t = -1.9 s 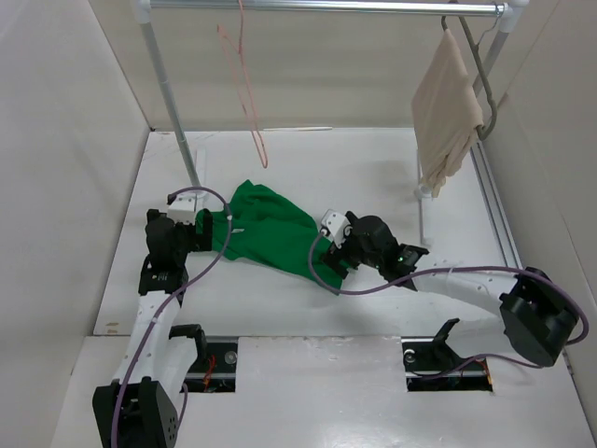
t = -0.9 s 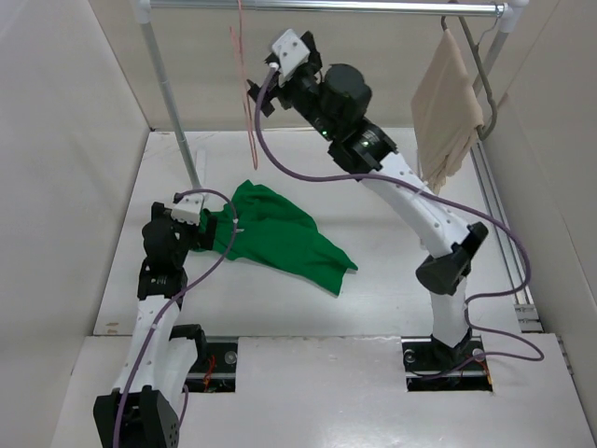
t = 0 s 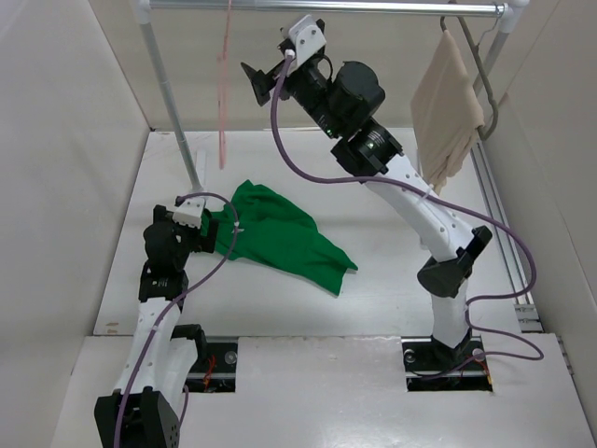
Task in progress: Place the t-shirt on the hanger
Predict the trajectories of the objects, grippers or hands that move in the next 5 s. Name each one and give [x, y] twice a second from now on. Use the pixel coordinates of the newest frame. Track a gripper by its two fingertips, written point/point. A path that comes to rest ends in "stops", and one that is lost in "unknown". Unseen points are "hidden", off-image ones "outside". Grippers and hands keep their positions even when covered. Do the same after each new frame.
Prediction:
pink wire hanger: [223, 91] [244, 62] [220, 74] [248, 73] [211, 89] [234, 81] [269, 78] [274, 84] [287, 159] [292, 201] [285, 217]
robot's left gripper: [174, 216]/[210, 225] [174, 216]/[210, 225] [173, 214]/[209, 223] [173, 214]/[209, 223] [173, 215]/[209, 224] [174, 215]/[210, 224] [174, 216]/[210, 225] [174, 215]/[210, 224] [194, 188]/[225, 209] [234, 169]/[245, 205] [242, 199]/[243, 201]
robot's right gripper: [242, 62]/[280, 30] [234, 64]/[270, 35] [249, 74]/[267, 57] [240, 56]/[269, 30] [205, 66]/[246, 46] [213, 75]/[254, 66] [231, 78]/[246, 75] [219, 84]/[233, 74] [273, 200]/[273, 188] [284, 242]/[283, 232] [285, 244]/[284, 233]

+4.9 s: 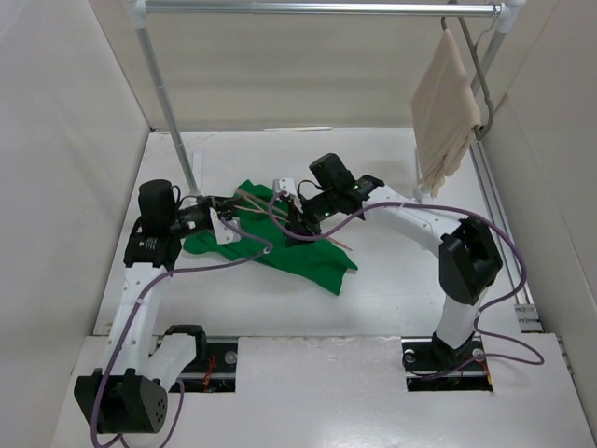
pink wire hanger: [285, 217] [285, 217] [288, 209] [303, 197] [328, 183] [333, 180] [332, 180] [332, 185] [304, 202] [293, 206] [289, 197]
robot's left gripper: [243, 199]/[243, 201] [242, 200]/[242, 202] [243, 206]/[244, 208] [241, 195]/[245, 209] [202, 181]/[233, 201] [198, 211]/[207, 216] [200, 211]/[212, 215] [204, 220]/[205, 221] [223, 200]/[224, 201] [230, 213]/[231, 214] [238, 195]/[239, 196]
robot's right gripper: [285, 246]/[283, 236] [286, 242]/[286, 224] [273, 233]/[274, 201] [268, 208]/[268, 207] [313, 185]/[313, 185] [321, 179]/[322, 179] [319, 181]/[320, 181] [319, 185]/[319, 184] [295, 206]/[295, 205] [282, 207]/[282, 207] [272, 202]/[272, 202]

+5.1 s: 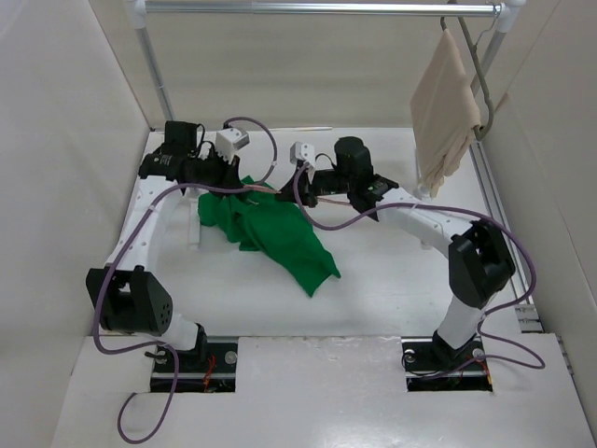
pink wire hanger: [287, 194] [298, 194] [298, 208] [289, 216] [276, 215] [277, 213] [278, 211] [277, 211] [274, 212] stops
robot's left gripper: [243, 188]/[244, 189] [268, 175]/[268, 177] [245, 176]/[253, 207] [226, 192]/[235, 225] [187, 185]/[202, 216] [199, 208]/[212, 234] [219, 222]/[222, 229] [220, 218]/[220, 221] [244, 206]/[244, 209] [266, 234]/[265, 236] [238, 216]/[236, 253]
robot's right gripper: [274, 199]/[274, 198] [284, 197]/[283, 197] [284, 210]/[284, 210] [283, 217]/[282, 217] [271, 216]/[271, 216] [271, 217]/[271, 217] [272, 218]/[272, 217] [274, 209]/[274, 209] [272, 213]/[271, 213] [268, 227]/[268, 227] [266, 234]/[266, 233]

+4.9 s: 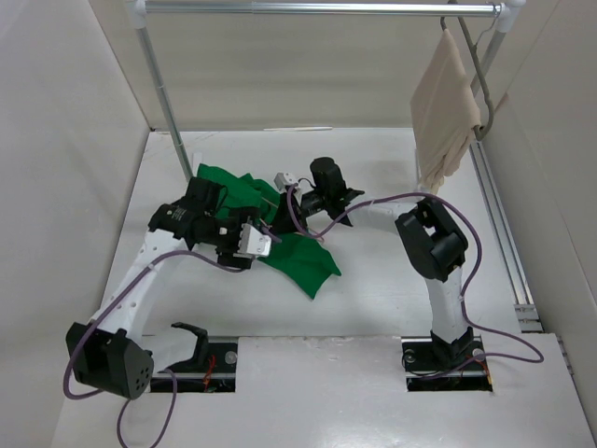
green t-shirt: [267, 226] [265, 227] [269, 228] [270, 230] [269, 232] [266, 234] [264, 238] [264, 238] [286, 242] [304, 245] [307, 244]
pink wire hanger: [272, 215] [272, 218] [277, 214] [278, 211] [278, 208] [275, 228] [272, 267] [273, 266] [279, 254] [283, 233] [285, 225]
robot's left gripper: [256, 227]/[251, 259] [213, 205]/[221, 242] [232, 189]/[230, 224] [244, 174]/[238, 207] [246, 195]/[246, 196] [232, 221]/[231, 223] [228, 247]/[227, 249] [227, 251]/[227, 253] [227, 245]/[227, 246] [231, 236]/[231, 238] [230, 231]/[231, 233]
robot's right gripper: [267, 233]/[266, 233] [263, 235]/[263, 235] [271, 226]/[271, 226] [270, 221]/[270, 221] [273, 210]/[272, 209] [299, 205]/[297, 176] [263, 215]/[264, 191] [251, 228]/[257, 211] [264, 239]/[264, 238] [340, 223]/[340, 223] [348, 212]/[348, 212]

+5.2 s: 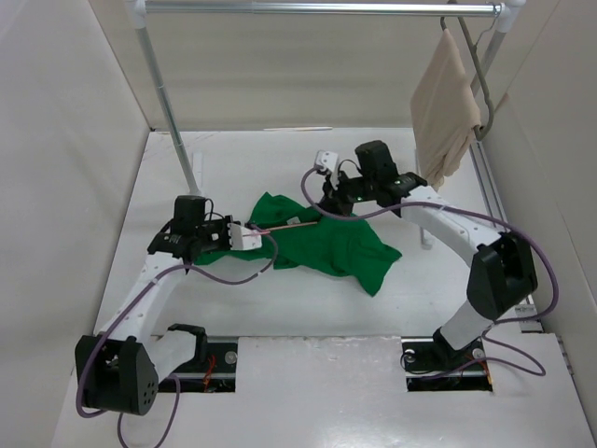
green t-shirt: [309, 243] [306, 243] [306, 243] [304, 242] [312, 232] [301, 186] [260, 127] [242, 116] [243, 136] [253, 136] [254, 136]
pink wire hanger: [287, 226] [287, 229] [291, 226] [291, 219] [317, 185] [300, 119] [263, 53] [247, 57] [241, 76] [248, 73] [248, 73]
robot's left gripper: [231, 230]/[231, 231] [237, 226]/[237, 228] [239, 224]/[239, 226] [234, 219]/[234, 220] [217, 197]/[232, 224] [206, 173]/[236, 200] [196, 175]/[232, 197] [195, 178]/[231, 198] [199, 182]/[234, 202] [182, 206]/[220, 215] [200, 223]/[229, 244]
robot's right gripper: [318, 208]/[319, 208] [309, 221]/[309, 213] [294, 228]/[292, 213] [284, 223]/[284, 223] [329, 196]/[329, 195] [316, 118]/[316, 118] [269, 57]/[270, 57] [253, 58]/[254, 57] [208, 107]/[242, 80] [324, 169]/[355, 137] [366, 245]/[394, 229]

